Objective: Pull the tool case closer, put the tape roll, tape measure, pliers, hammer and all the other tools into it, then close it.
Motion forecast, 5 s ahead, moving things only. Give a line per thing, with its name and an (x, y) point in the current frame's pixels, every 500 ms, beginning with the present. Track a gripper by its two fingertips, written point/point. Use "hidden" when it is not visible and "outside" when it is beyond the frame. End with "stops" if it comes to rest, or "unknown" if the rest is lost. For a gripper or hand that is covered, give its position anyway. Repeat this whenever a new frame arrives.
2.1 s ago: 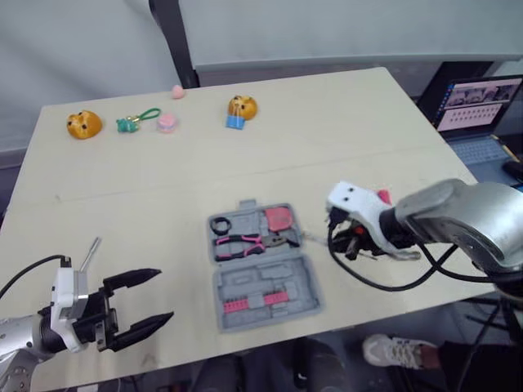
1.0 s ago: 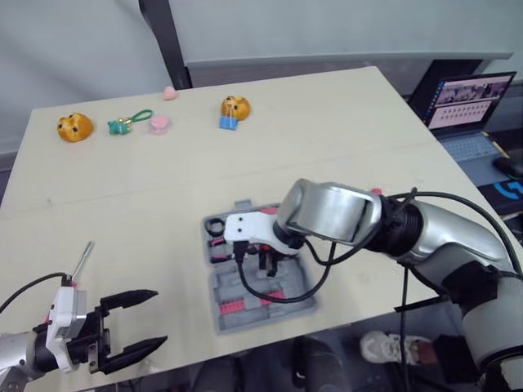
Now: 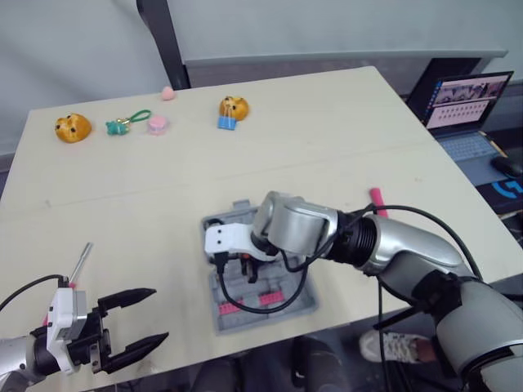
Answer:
left gripper: (157, 291)/(169, 333) (159, 289)/(172, 331) (163, 287)/(176, 329) (165, 284)/(178, 327) (165, 282)/(178, 324) (165, 281)/(178, 323) (166, 281)/(179, 322) (167, 280)/(181, 322) (169, 280)/(182, 321) (170, 278)/(183, 320) (172, 272)/(185, 314)
right gripper: (248, 270)/(247, 278) (247, 270)/(246, 278) (241, 262)/(240, 268) (235, 255)/(234, 261) (236, 259)/(236, 264) (243, 264)/(243, 269) (247, 266)/(247, 270) (248, 266)/(248, 271) (247, 267)/(247, 272) (247, 268)/(247, 273) (252, 253)/(252, 258)

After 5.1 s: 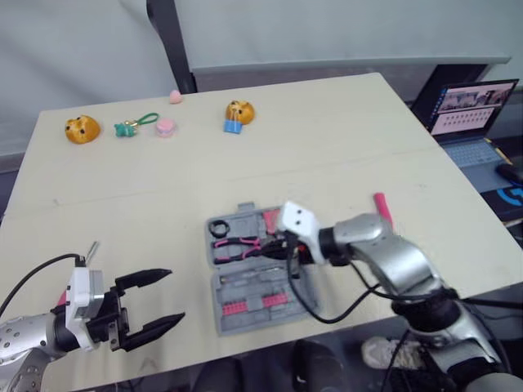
left gripper: (172, 271)/(186, 313) (161, 283)/(176, 321) (146, 302)/(165, 339) (137, 316)/(157, 354) (155, 306)/(171, 349) (184, 274)/(194, 322) (200, 264)/(210, 312) (207, 262)/(217, 310) (210, 262)/(222, 310) (206, 260)/(218, 307) (196, 257)/(209, 302)
right gripper: (253, 250)/(253, 254) (331, 274)/(322, 297) (373, 288)/(359, 316) (383, 288)/(366, 316) (385, 262)/(368, 289) (418, 232)/(388, 244) (406, 233)/(389, 239) (397, 239)/(387, 243) (396, 241)/(386, 244) (396, 240)/(388, 244) (399, 238)/(391, 243)

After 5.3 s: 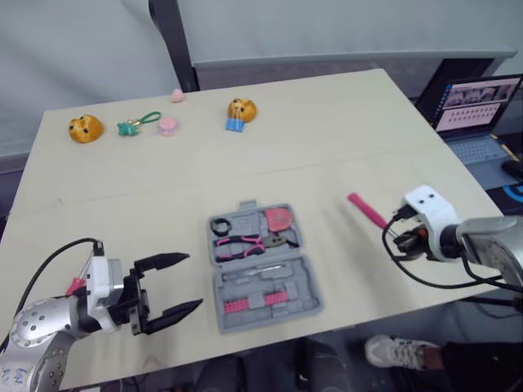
pink-handled hammer: (387, 227) (327, 263) (286, 283) (272, 281) (259, 279) (255, 286) stops
left gripper: (190, 256)/(203, 300) (176, 277)/(186, 324) (167, 292)/(175, 340) (163, 296)/(172, 343) (159, 300)/(170, 346) (162, 298)/(173, 344) (164, 295)/(176, 341) (167, 291)/(179, 337) (168, 287)/(181, 332) (168, 284)/(181, 329) (168, 283)/(180, 328)
right gripper: (400, 236)/(393, 242) (347, 261)/(343, 268) (309, 274)/(307, 283) (295, 272)/(293, 281) (280, 270)/(279, 278) (276, 277)/(275, 285) (274, 279)/(274, 288) (272, 281)/(272, 289) (259, 273)/(258, 278) (252, 270)/(252, 275) (253, 274)/(254, 278)

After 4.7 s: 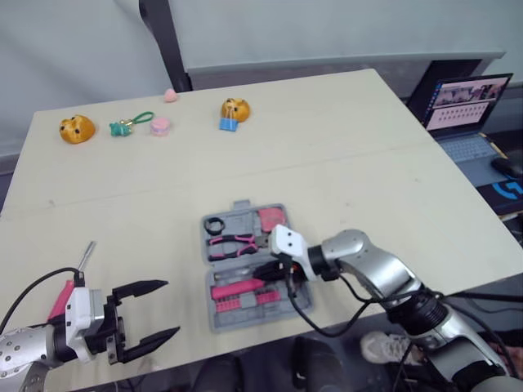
right gripper: (253, 273)/(253, 277) (254, 275)/(255, 279) (256, 276)/(256, 280) (254, 277)/(255, 281) (256, 276)/(257, 280) (253, 278)/(254, 282) stops

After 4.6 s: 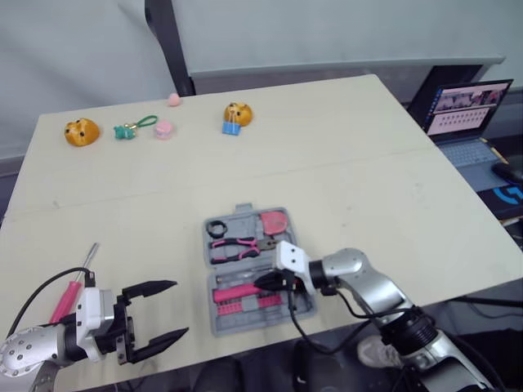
left gripper: (177, 283)/(189, 328) (178, 283)/(189, 328) (178, 283)/(190, 328) (178, 283)/(190, 329) (177, 278)/(190, 322) (162, 283)/(177, 321) (144, 304)/(159, 330) (130, 306)/(145, 314) (93, 300)/(119, 295) (69, 283)/(106, 287) (50, 280)/(88, 285)
right gripper: (253, 282)/(254, 286) (254, 282)/(255, 286) (254, 282)/(255, 286) (254, 283)/(255, 287) (266, 274)/(267, 278) (311, 275)/(311, 278) (357, 296)/(355, 305) (364, 280)/(358, 306) (361, 256)/(356, 297) (357, 248)/(352, 289) (368, 241)/(359, 281)

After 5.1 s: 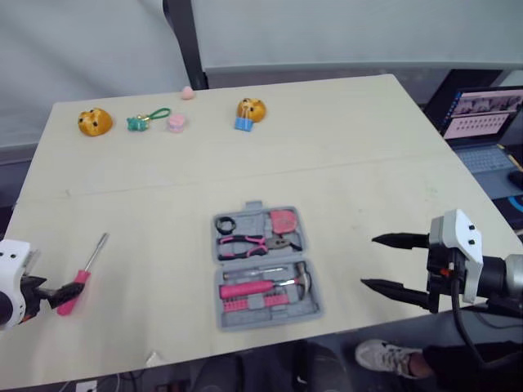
pink-handled screwdriver: (78, 281) (78, 281) (78, 281) (78, 281) (78, 281) (81, 280) (87, 278) (112, 267) (164, 264) (211, 266) (237, 273)
left gripper: (47, 280)/(84, 285) (61, 277)/(95, 282) (70, 276)/(103, 282) (72, 280)/(104, 286) (71, 283)/(104, 289) (74, 284)/(99, 289) (78, 284)/(92, 288) (102, 273)/(115, 279) (154, 266)/(163, 277) (199, 266)/(205, 280) (222, 271)/(227, 286)
right gripper: (371, 239)/(360, 279) (374, 237)/(360, 276) (374, 236)/(360, 276) (369, 241)/(356, 283) (361, 245)/(350, 290) (359, 242)/(349, 287) (359, 242)/(348, 287) (356, 243)/(345, 290) (353, 246)/(342, 295) (360, 247)/(348, 295) (365, 247)/(352, 295)

